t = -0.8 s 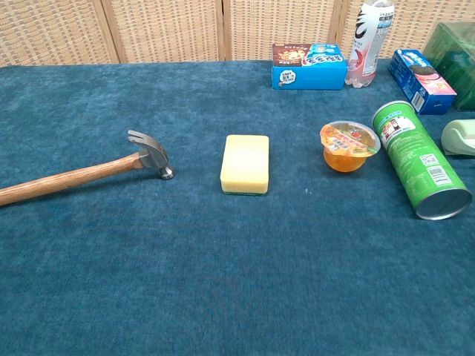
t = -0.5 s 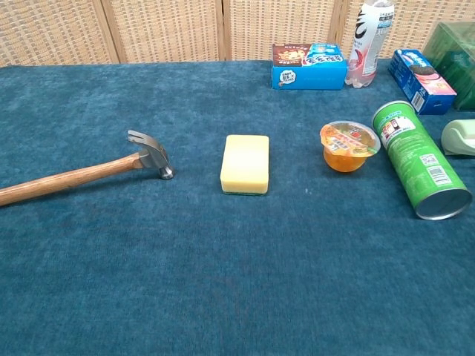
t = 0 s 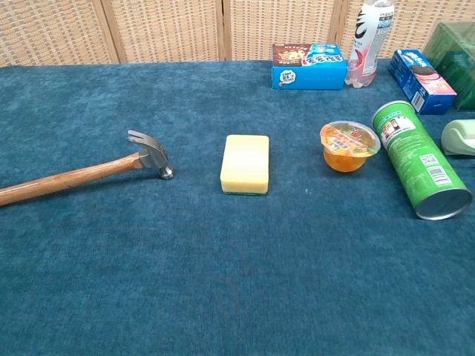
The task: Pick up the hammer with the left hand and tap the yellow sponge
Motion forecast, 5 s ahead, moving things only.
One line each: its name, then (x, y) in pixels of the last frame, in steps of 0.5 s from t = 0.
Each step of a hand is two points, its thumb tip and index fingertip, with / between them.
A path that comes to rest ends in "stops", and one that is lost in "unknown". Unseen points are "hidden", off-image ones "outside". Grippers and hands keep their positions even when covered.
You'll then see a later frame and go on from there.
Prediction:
claw hammer with wooden handle: (89, 173) (89, 173) (89, 173) (89, 173) (89, 173) (89, 169) (98, 144) (105, 120) (127, 109) (164, 126) (171, 113)
five-fingered robot hand: outside (54, 182)/(69, 151) (73, 191)/(89, 157) (82, 189)/(98, 162) (88, 191)/(103, 165) (91, 188)/(107, 171) (87, 170)/(116, 153) (82, 152)/(121, 131) (109, 138)/(147, 122) (149, 151)/(180, 141) (157, 139)/(182, 133)

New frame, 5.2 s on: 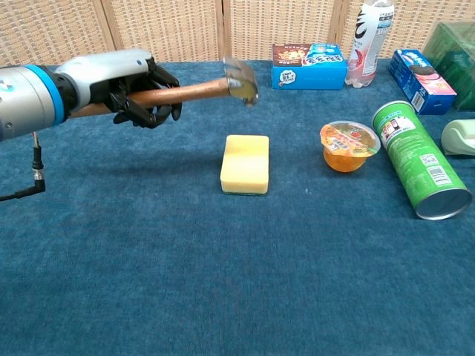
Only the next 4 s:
claw hammer with wooden handle: (165, 96) (141, 116) (139, 124) (152, 145) (141, 131) (94, 117) (64, 139) (82, 168) (87, 182)
five-fingered robot hand: (153, 122)/(176, 119) (140, 134)/(166, 135) (140, 136)/(165, 142) (157, 154)/(177, 164) (148, 139)/(170, 150) (82, 136)/(111, 141) (39, 161)/(67, 156) (91, 172)/(109, 137) (58, 164)/(66, 88)

